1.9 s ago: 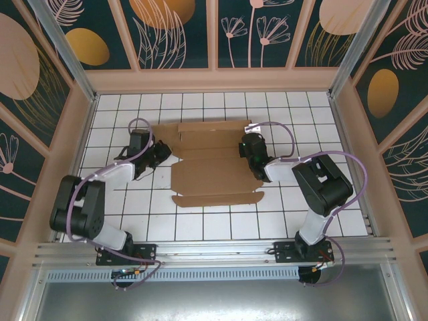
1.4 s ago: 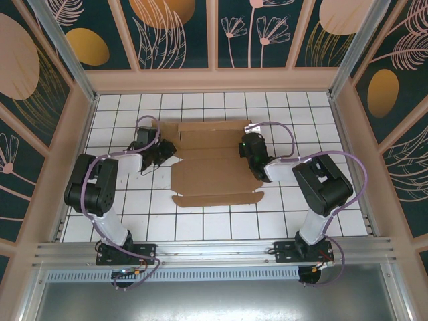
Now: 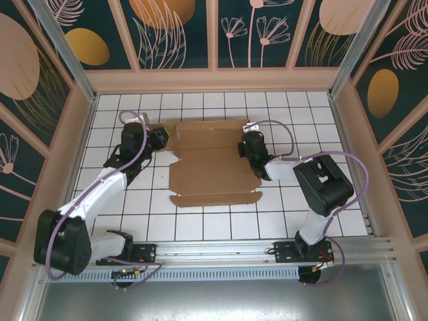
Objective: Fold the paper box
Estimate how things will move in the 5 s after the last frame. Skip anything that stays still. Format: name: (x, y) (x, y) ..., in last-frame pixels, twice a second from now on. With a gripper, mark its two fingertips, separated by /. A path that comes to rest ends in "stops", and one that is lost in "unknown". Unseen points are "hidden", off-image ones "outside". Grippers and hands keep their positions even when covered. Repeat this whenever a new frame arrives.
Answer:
brown cardboard box: (211, 161) (214, 162) (223, 160) (221, 161) (219, 160) (215, 163) (215, 164) (214, 165) (214, 165) (217, 167) (220, 169)
robot's left gripper: (160, 133)/(164, 131) (142, 132)/(158, 130) (149, 127)/(165, 129) (152, 127)/(168, 133) (165, 129)/(167, 130) (174, 133)/(181, 134) (168, 128)/(177, 129) (137, 119)/(145, 118) (146, 132)/(152, 131) (168, 143)/(175, 141) (170, 148)/(177, 147)
robot's right gripper: (248, 139)/(249, 139) (246, 139)/(247, 139) (257, 135)/(258, 134) (255, 134)/(256, 134) (254, 135)/(255, 135) (250, 139)/(251, 139) stops

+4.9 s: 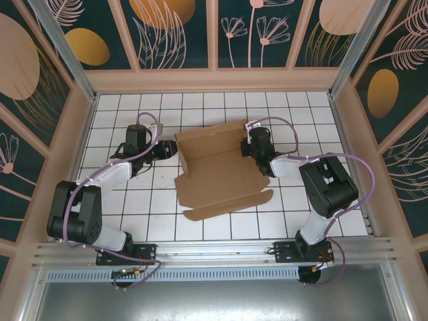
brown cardboard box: (220, 169) (221, 169) (219, 167) (219, 167) (217, 165) (216, 164) (214, 163) (210, 162) stops
robot's left gripper: (170, 147)/(177, 146) (171, 153)/(178, 152) (172, 151)/(179, 151) (175, 149)/(184, 150) (175, 147)/(185, 148) (173, 140)/(185, 143) (174, 136)/(182, 138) (172, 134)/(174, 135) (169, 133)/(174, 133) (166, 135)/(180, 135) (158, 117)/(174, 115)

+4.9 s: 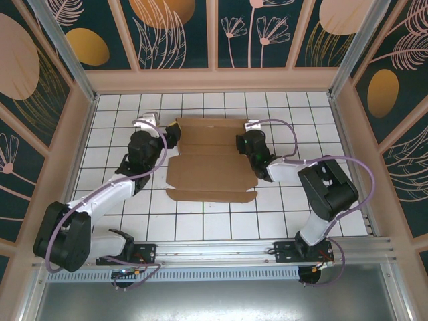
brown cardboard box: (212, 160) (212, 160) (214, 159) (216, 158) (219, 153) (222, 141) (225, 128) (224, 121) (216, 120) (214, 121) (211, 128)
robot's left gripper: (158, 123)/(175, 122) (161, 120)/(175, 117) (166, 122)/(177, 119) (156, 115)/(172, 112) (138, 117)/(156, 115) (141, 118)/(159, 116) (122, 117)/(142, 113) (115, 118)/(136, 112) stops
robot's right gripper: (242, 135)/(253, 134) (242, 129)/(259, 128) (240, 121)/(255, 121) (246, 119)/(260, 120) (242, 109)/(248, 109) (243, 116)/(246, 116) (251, 105)/(255, 105) (260, 132)/(266, 135) (238, 158)/(249, 162) (238, 129)/(246, 132) (237, 151)/(238, 152)

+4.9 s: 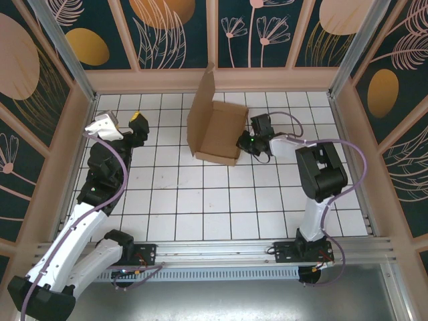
brown cardboard box: (215, 124) (198, 140) (198, 140) (198, 140) (203, 133) (221, 131) (224, 133) (225, 134) (225, 134) (224, 133) (221, 131)
robot's left gripper: (116, 119)/(137, 112) (116, 119)/(137, 113) (117, 119)/(137, 114) (121, 119)/(142, 115) (123, 119)/(142, 115) (125, 119)/(144, 115) (134, 121)/(154, 118) (147, 119)/(168, 119) (145, 117)/(163, 112) (145, 114)/(160, 109) (158, 102)/(169, 95)
robot's right gripper: (238, 144)/(240, 145) (221, 157)/(233, 162) (222, 128)/(237, 122) (220, 129)/(230, 124) (238, 141)/(241, 140) (256, 155)/(258, 155) (249, 144)/(262, 145) (264, 112)/(278, 110) (269, 118)/(280, 110) (263, 119)/(271, 110) (258, 115)/(259, 115)

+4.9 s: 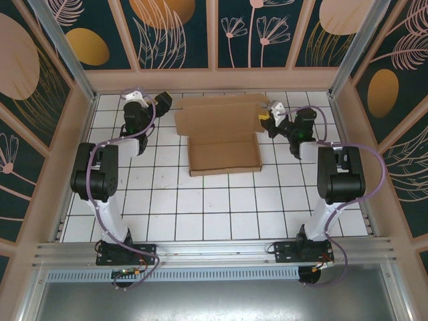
brown cardboard box: (222, 132) (219, 127) (216, 121) (212, 116) (206, 117) (200, 118) (197, 122) (199, 132) (201, 139) (203, 146) (199, 151)
robot's left gripper: (155, 100)/(167, 93) (165, 101)/(173, 95) (160, 109)/(168, 101) (120, 105)/(138, 100) (143, 94)/(155, 95) (160, 118)/(171, 117) (158, 132)/(167, 129) (168, 155)/(175, 151) (178, 165)/(187, 160) (175, 168)/(185, 162) (155, 151)/(169, 148)
robot's right gripper: (259, 116)/(260, 115) (248, 112)/(249, 112) (242, 112)/(242, 112) (248, 110)/(248, 110) (242, 112)/(242, 112) (237, 114)/(238, 114) (235, 117)/(235, 116) (237, 117)/(238, 117) (233, 114)/(233, 114) (238, 127)/(239, 127) (233, 133)/(234, 132)

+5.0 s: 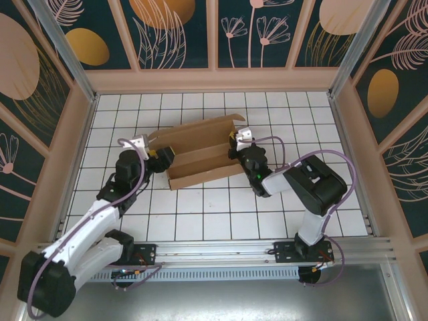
brown cardboard box: (199, 151) (200, 150) (201, 150) (201, 150) (198, 147) (200, 143) (200, 146) (198, 151) (193, 156) (194, 161) (196, 167)
robot's left gripper: (155, 151)/(170, 148) (137, 154)/(154, 153) (150, 148)/(161, 150) (159, 147)/(160, 147) (159, 140)/(160, 140) (161, 134)/(163, 134) (164, 137)/(165, 136) (162, 142)/(163, 142) (159, 150)/(159, 150) (158, 154)/(158, 154) (159, 157)/(159, 157)
robot's right gripper: (233, 132)/(234, 132) (234, 132)/(234, 131) (234, 131)/(234, 131) (234, 131)/(235, 131) (232, 130)/(232, 130) (231, 121)/(232, 121) (233, 128)/(234, 128) (233, 134)/(233, 134) (229, 141)/(229, 141) (227, 147)/(228, 147) (224, 154)/(229, 153)

